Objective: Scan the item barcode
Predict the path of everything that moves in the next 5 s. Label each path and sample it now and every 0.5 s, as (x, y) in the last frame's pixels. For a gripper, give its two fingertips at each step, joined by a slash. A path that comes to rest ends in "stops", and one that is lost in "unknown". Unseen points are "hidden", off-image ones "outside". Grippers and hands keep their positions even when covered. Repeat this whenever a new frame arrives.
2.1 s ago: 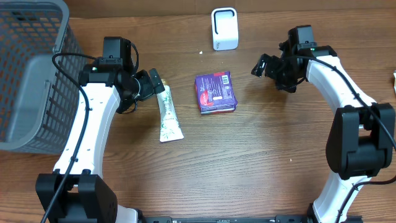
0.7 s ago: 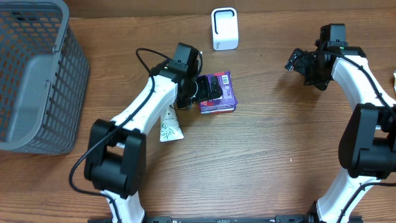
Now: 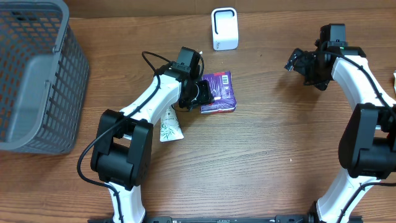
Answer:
purple and red packet: (216, 93) (214, 94) (191, 88) (186, 87) (186, 87) (193, 87) (198, 87) (198, 88) (196, 89) (187, 87) (172, 81)
robot's left gripper: (203, 103)/(210, 101) (201, 102)/(201, 102) (162, 70)/(162, 70) (149, 66)/(177, 60) (166, 74)/(190, 67) (182, 83)/(182, 83) (174, 84)/(189, 80) (181, 88)/(200, 83) (191, 88)/(192, 88) (167, 75)/(167, 75) (163, 63)/(163, 63)

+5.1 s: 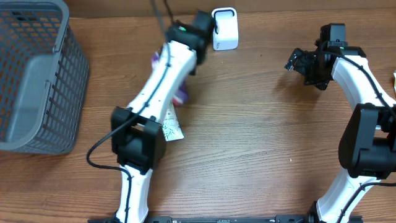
purple and red packet: (170, 79) (182, 79) (191, 86) (196, 91) (196, 91) (196, 91) (196, 91) (199, 89) (202, 86) (212, 65) (229, 20)
robot's left gripper: (168, 67)/(168, 67) (179, 81)/(179, 81) (211, 88)/(211, 88) (177, 68)/(208, 65) (136, 68)/(166, 58) (137, 74)/(166, 63) (134, 79)/(163, 68) stops
robot's right gripper: (286, 66)/(309, 80) (286, 66)/(309, 80) (286, 66)/(309, 80) (286, 66)/(309, 80) (287, 63)/(310, 76) (256, 57)/(272, 71) (205, 78)/(227, 87) (195, 91)/(213, 98) (202, 93)/(203, 93) (222, 70)/(223, 71) (235, 21)/(236, 21)

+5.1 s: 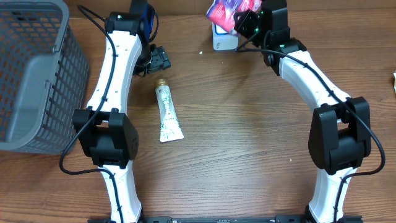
purple and red packet: (232, 11) (238, 9) (244, 8) (247, 7) hidden hidden hidden hidden hidden hidden hidden
robot's right gripper: (238, 15)/(238, 16) (231, 19)/(232, 20) (231, 22)/(232, 22) (310, 2)/(311, 2) outside outside outside outside outside outside outside

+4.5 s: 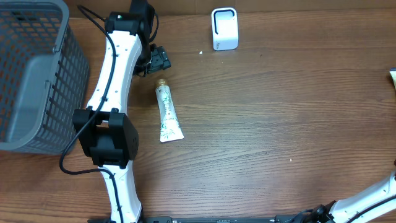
white tube with gold cap: (168, 114) (168, 114) (168, 114) (168, 114) (168, 114) (168, 114) (168, 114) (175, 115) (191, 118) (206, 120) (215, 120)
robot's left gripper: (133, 81)/(161, 69) (133, 81)/(161, 69) (133, 81)/(161, 69) (151, 90)/(178, 77) (154, 102)/(184, 93) (145, 125)/(178, 117) (152, 114)/(166, 108) (159, 105)/(167, 100) (170, 111)/(182, 105) (201, 120)/(214, 118) (205, 102)/(225, 100)
robot's right gripper: outside outside (381, 28)/(387, 59) (376, 28)/(383, 58) stops

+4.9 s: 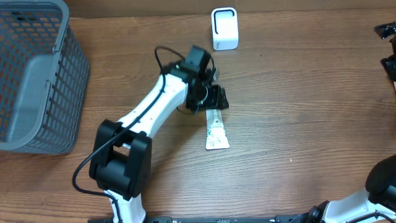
white tube with gold cap: (215, 120) (215, 120) (215, 120) (215, 120) (215, 120) (215, 120) (214, 120) (213, 120) (221, 116) (224, 74) (223, 22)
robot's left gripper: (209, 108)/(225, 107) (165, 78)/(196, 73) (133, 75)/(163, 65) stops
robot's right gripper: (376, 28)/(383, 58) (376, 28)/(383, 58) (376, 28)/(382, 58) (311, 35)/(327, 58) (219, 78)/(246, 82) (197, 111)/(224, 109) (205, 114)/(222, 112) (212, 112)/(217, 112) (220, 108)/(222, 108) (228, 45)/(230, 45) (231, 4)/(232, 4)

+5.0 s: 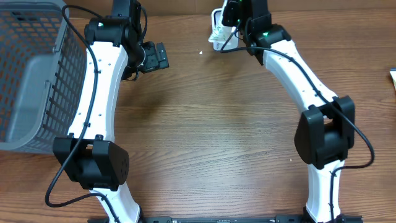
white tube with gold cap: (223, 22) (220, 22) (235, 16) (308, 27) (373, 42) hidden hidden (385, 100) (384, 101) (382, 103) (382, 104)
robot's right gripper: (231, 4)/(232, 4) (227, 7)/(228, 7) (237, 2)/(238, 2) outside outside outside outside outside (392, 87)/outside (379, 81)/(388, 87) (357, 92)/(368, 99)

